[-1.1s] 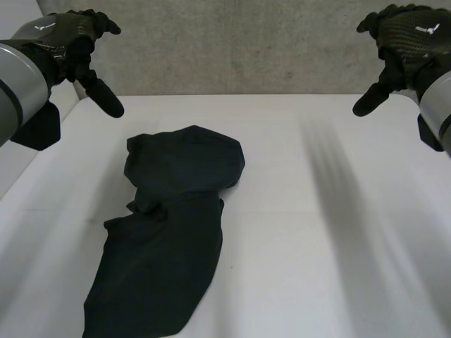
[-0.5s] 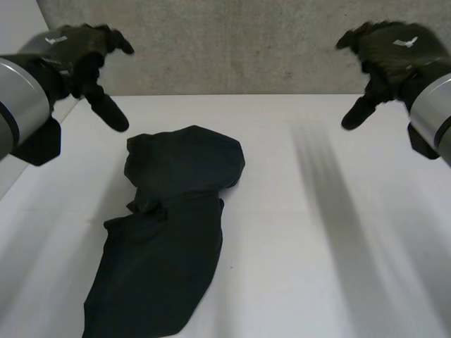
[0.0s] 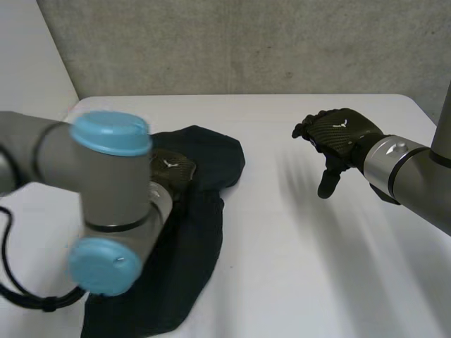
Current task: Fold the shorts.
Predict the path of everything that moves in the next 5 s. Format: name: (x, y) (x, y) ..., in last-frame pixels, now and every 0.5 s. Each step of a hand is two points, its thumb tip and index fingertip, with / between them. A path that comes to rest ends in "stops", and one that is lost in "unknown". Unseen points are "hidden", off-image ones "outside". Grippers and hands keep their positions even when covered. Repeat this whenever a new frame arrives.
dark shorts: (169, 230) (197, 144) (203, 165) (208, 186) (217, 196) (232, 190) (247, 184) (249, 195) (249, 209) (251, 207) (257, 188)
left hand: (163, 220)/(171, 202) (187, 54)/(192, 34) (165, 144)/(170, 103) (142, 235)/(148, 172) (133, 270)/(140, 204) (145, 222)/(153, 178) (157, 174)/(166, 152) (158, 188)/(168, 166) (156, 217)/(166, 190) (147, 217)/(159, 190) (141, 175)/(154, 154)
right hand: (323, 195)/(295, 135) (338, 179)/(311, 118) (312, 199)/(286, 152) (287, 219)/(262, 186) (280, 215)/(257, 191) (301, 174)/(280, 150) (321, 134)/(303, 109) (318, 157)/(300, 132) (309, 196)/(290, 171) (314, 195)/(296, 172) (329, 150)/(313, 131)

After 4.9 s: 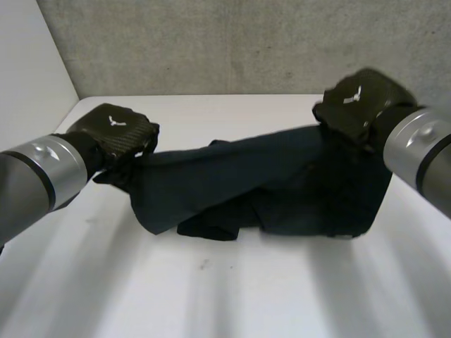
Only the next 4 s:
dark shorts: (257, 183) (230, 126) (199, 61) (222, 170) (240, 227) (246, 208) (247, 197) (248, 198) (252, 199)
left hand: (133, 182)/(147, 159) (159, 161)/(170, 145) outside outside (155, 252)/(168, 227) (190, 160)/(203, 130) (202, 155)/(216, 116) (184, 168)/(199, 115) (169, 173)/(185, 109)
right hand: (337, 146)/(320, 125) (312, 157)/(300, 143) outside outside (326, 252)/(310, 233) (320, 189)/(306, 164) (322, 194)/(307, 156) (300, 223)/(285, 196) (224, 187)/(216, 200)

